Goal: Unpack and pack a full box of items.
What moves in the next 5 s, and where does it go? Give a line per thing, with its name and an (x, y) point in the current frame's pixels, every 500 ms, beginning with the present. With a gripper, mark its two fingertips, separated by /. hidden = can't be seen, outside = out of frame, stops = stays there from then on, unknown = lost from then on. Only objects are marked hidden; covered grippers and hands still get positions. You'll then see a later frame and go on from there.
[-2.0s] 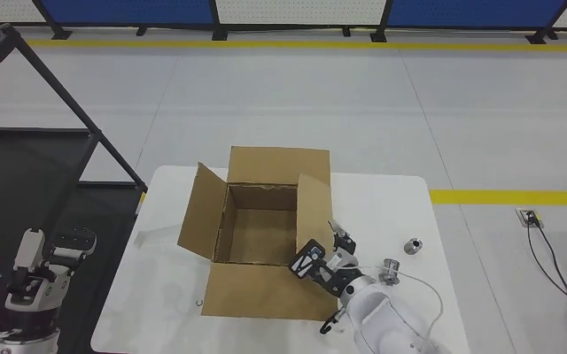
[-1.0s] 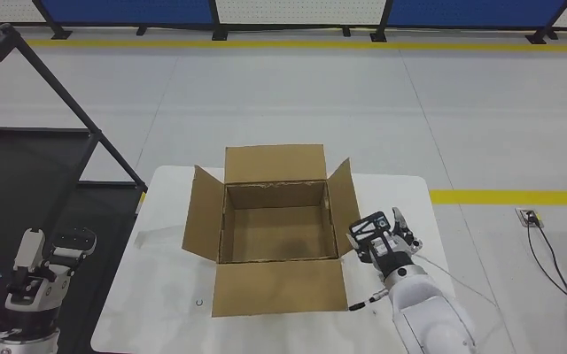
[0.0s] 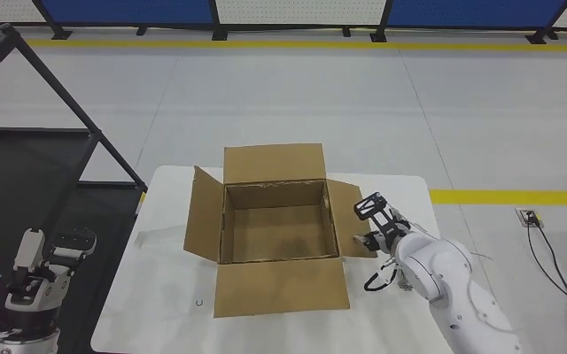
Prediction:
flanged metal cylinder: (405, 277) (398, 275) (391, 272) (391, 271) (398, 273) (402, 275) (400, 275) (392, 273) (388, 272) (394, 273) (408, 275)
robot's right gripper: (353, 240)/(397, 214) (352, 245)/(394, 218) (364, 245)/(409, 221) (398, 246)/(445, 234) (393, 248)/(434, 234) (397, 275)/(438, 257) (391, 280)/(433, 266) (380, 276)/(422, 268) (379, 273)/(420, 267) (379, 271)/(419, 268) (385, 273)/(418, 273)

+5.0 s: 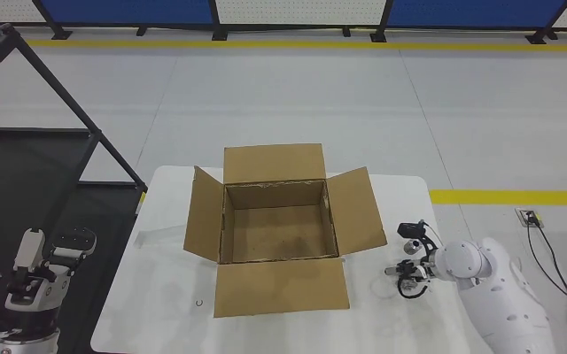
flanged metal cylinder: (408, 275) (411, 265) (417, 236) (409, 225) (377, 200) (313, 190) (299, 204) (284, 217) (276, 224) (276, 229) (277, 239)
robot's left gripper: (82, 230)/(31, 234) (82, 230)/(31, 234) (82, 230)/(31, 234) (82, 230)/(31, 234) (68, 233)/(12, 236) (48, 238)/outside stops
robot's right gripper: (385, 273)/(418, 273) (402, 262)/(412, 262) (407, 227)/(419, 224) (404, 225)/(416, 222) (367, 194)/(380, 189) (298, 186)/(309, 179) (294, 188)/(305, 182) (275, 217)/(284, 210) (267, 224)/(277, 218) (270, 234)/(280, 229) (268, 240)/(286, 230)

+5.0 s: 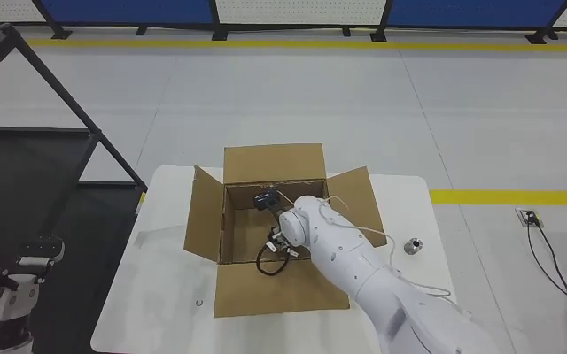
robot's right gripper: (268, 240)/(286, 230) (257, 233)/(291, 215) (242, 231)/(269, 205) (242, 240)/(263, 200) (285, 268)/(312, 214) (311, 271)/(331, 225) (350, 263)/(350, 263) (359, 261)/(360, 260) (366, 264)/(366, 264) (367, 256)/(367, 256) (340, 253)/(340, 253)

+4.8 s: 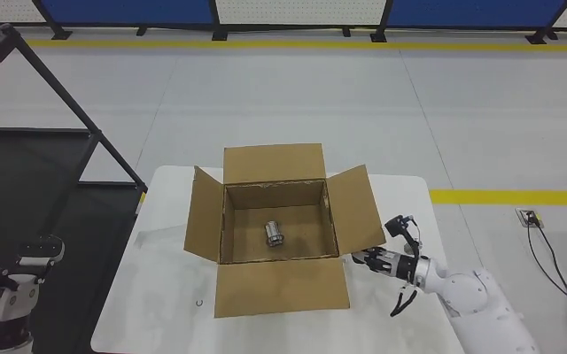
cardboard box: (278, 225) (268, 225) stops
flanged metal cylinder: (274, 234) (263, 233) (262, 233) (266, 232) stops
robot's right gripper: (350, 251)/(350, 251) (332, 257)/(333, 257) (352, 248)/(362, 241) (349, 258)/(379, 239) (386, 241)/(426, 223) (353, 254)/(389, 234) (332, 262)/(368, 241) (333, 255)/(371, 236) (334, 259)/(372, 238) (337, 250)/(361, 238) (354, 235)/(363, 232)

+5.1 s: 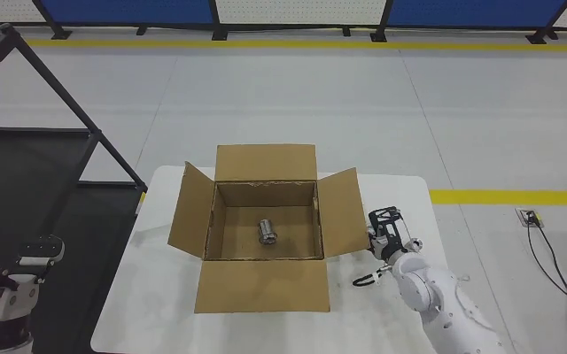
white bottle with teal label: hidden (400, 203) (327, 233) (267, 251) (267, 251) (267, 251) (267, 244) (270, 210) (276, 212) hidden hidden
robot's right gripper: (360, 229)/(369, 227) (392, 209)/(403, 207) (323, 244)/(335, 235) (268, 263)/(279, 252) (268, 262)/(279, 252) (268, 262)/(279, 252) (272, 262)/(283, 253) (272, 221)/(282, 215) (268, 213)/(278, 208) (276, 226)/(286, 222) (283, 229)/(292, 226)

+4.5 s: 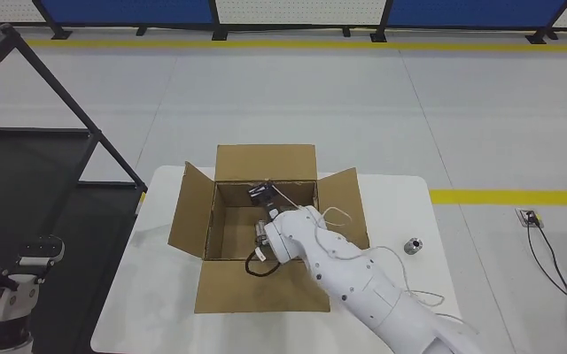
small metal cylinder: (413, 246) (413, 246) (413, 246) (413, 246) (413, 246) (413, 246) (413, 246) (413, 246) (413, 246) (413, 246) (401, 235)
robot's right gripper: (276, 226)/(286, 222) (283, 229)/(292, 226) (275, 232)/(300, 225) (257, 221)/(295, 211) (237, 227)/(283, 210) (247, 240)/(298, 219) (275, 214)/(330, 205) (419, 215)/(470, 246) (399, 229)/(446, 253) (406, 236)/(429, 249) (414, 233)/(423, 240)

